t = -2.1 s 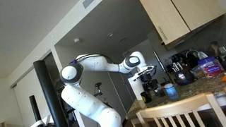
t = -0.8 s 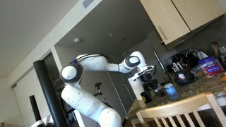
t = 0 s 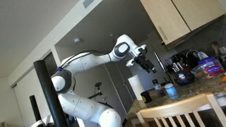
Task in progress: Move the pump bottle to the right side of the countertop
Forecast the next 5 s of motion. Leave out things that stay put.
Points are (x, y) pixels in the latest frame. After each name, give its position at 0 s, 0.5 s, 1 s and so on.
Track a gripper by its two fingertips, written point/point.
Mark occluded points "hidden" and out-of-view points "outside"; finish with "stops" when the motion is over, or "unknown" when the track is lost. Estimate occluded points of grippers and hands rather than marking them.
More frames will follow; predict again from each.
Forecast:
black two-finger gripper: (149, 72)/(155, 72) (149, 69)/(155, 68) (159, 73)/(164, 74) (161, 74)/(167, 75) (165, 77)/(171, 77) (172, 86)/(180, 82) (186, 94)/(201, 87) (200, 99)/(217, 90) (198, 93)/(216, 86) (198, 92)/(216, 85) (194, 87)/(209, 80)

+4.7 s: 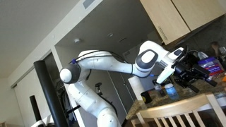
black two-finger gripper: (198, 92)/(216, 85) (190, 83)/(203, 76) (185, 78)/(198, 70) (177, 76)/(191, 67) (158, 78)/(171, 69) (151, 81)/(164, 73) (145, 84)/(157, 77) (145, 86)/(155, 79) (151, 84)/(160, 76) (152, 84)/(160, 76) (152, 86)/(160, 78)

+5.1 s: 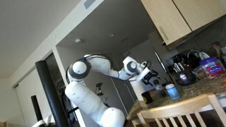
black two-finger gripper: (153, 86)/(160, 78) (157, 83)/(163, 73) (162, 85)/(168, 75) (165, 87)/(171, 78) (165, 86)/(171, 77) (165, 84)/(171, 75) (166, 80)/(172, 72) (166, 78)/(172, 69) (161, 83)/(167, 75) (162, 82)/(168, 75) (163, 80)/(168, 73)

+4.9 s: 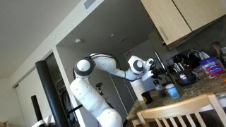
blue pump bottle: (172, 91) (172, 91) (173, 90) (174, 89) (176, 87) (181, 76) (180, 77) (203, 71) hidden hidden hidden
black two-finger gripper: (163, 80)/(168, 73) (163, 80)/(168, 73) (164, 79)/(168, 74) (165, 78)/(168, 75) (167, 76)/(168, 75) (170, 67)/(172, 65) (169, 67)/(171, 66) (194, 59)/(196, 56) (195, 59)/(197, 57) (192, 67)/(194, 65) (169, 76)/(170, 74)

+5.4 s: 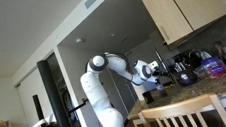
black two-finger gripper: (167, 76)/(169, 74) (155, 83)/(156, 81) (154, 81)/(155, 80) (156, 81)/(157, 80) (164, 81)/(165, 79) (167, 79)/(168, 77) (165, 75)/(166, 74) (160, 65)/(162, 63) (166, 65)/(168, 63) (168, 64)/(169, 62) (173, 68)/(174, 67)

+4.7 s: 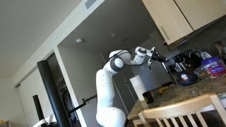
black two-finger gripper: (168, 63)/(169, 61) (175, 71)/(177, 69) (176, 72)/(177, 71) (178, 76)/(179, 74) (176, 76)/(177, 74) (178, 76)/(180, 74) (183, 75)/(184, 73) (193, 70)/(194, 68) (207, 66)/(209, 63) (214, 66)/(217, 64) (211, 69)/(215, 65)

